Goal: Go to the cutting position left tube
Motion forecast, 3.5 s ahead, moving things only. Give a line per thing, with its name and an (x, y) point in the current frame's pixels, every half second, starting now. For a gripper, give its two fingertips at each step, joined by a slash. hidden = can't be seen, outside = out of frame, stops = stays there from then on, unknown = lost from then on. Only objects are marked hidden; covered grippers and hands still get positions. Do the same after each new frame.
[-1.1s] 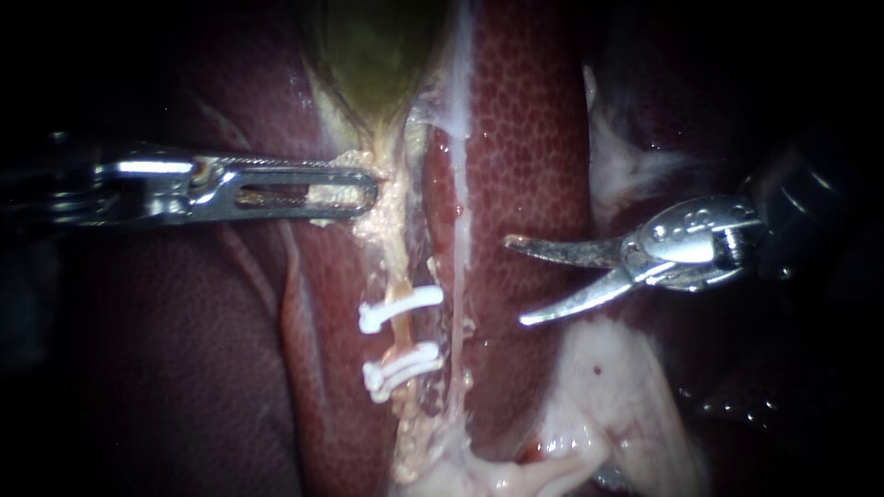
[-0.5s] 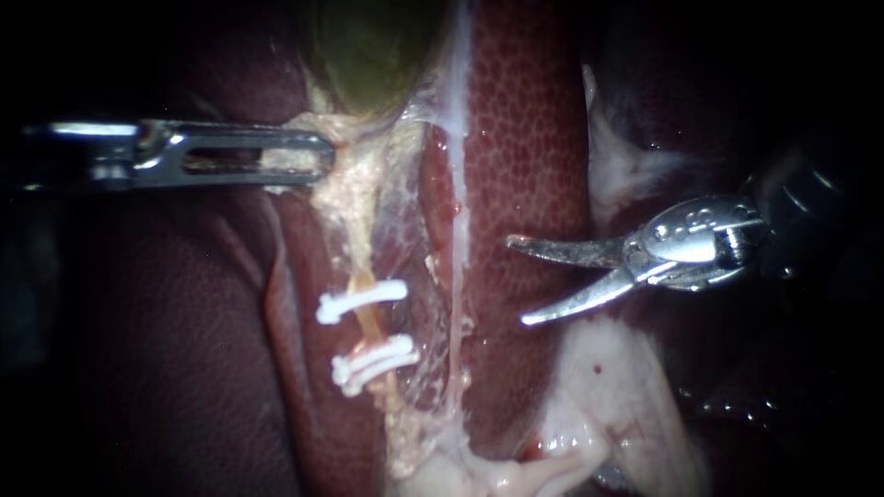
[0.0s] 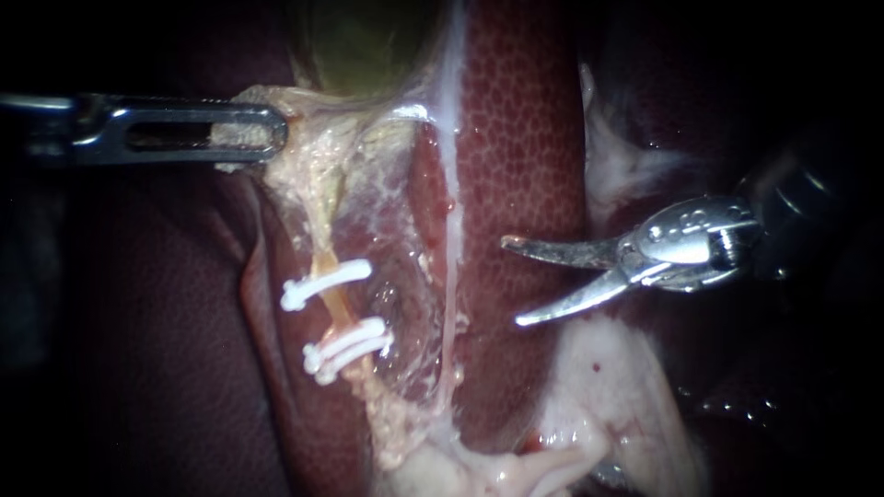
left gripper: (287, 124)/(286, 135) (296, 131)/(294, 142) (300, 138)/(298, 149) (301, 139)/(300, 150) (303, 140)/(302, 151) (307, 142)/(305, 153) (311, 143)/(310, 154) (313, 145)/(312, 156)
right gripper: (501, 242)/(517, 322) (416, 277)/(423, 349) (355, 294)/(358, 359) (338, 300)/(339, 366) (322, 307)/(320, 373) (300, 310)/(298, 374) (274, 310)/(274, 372) (269, 311)/(269, 371)

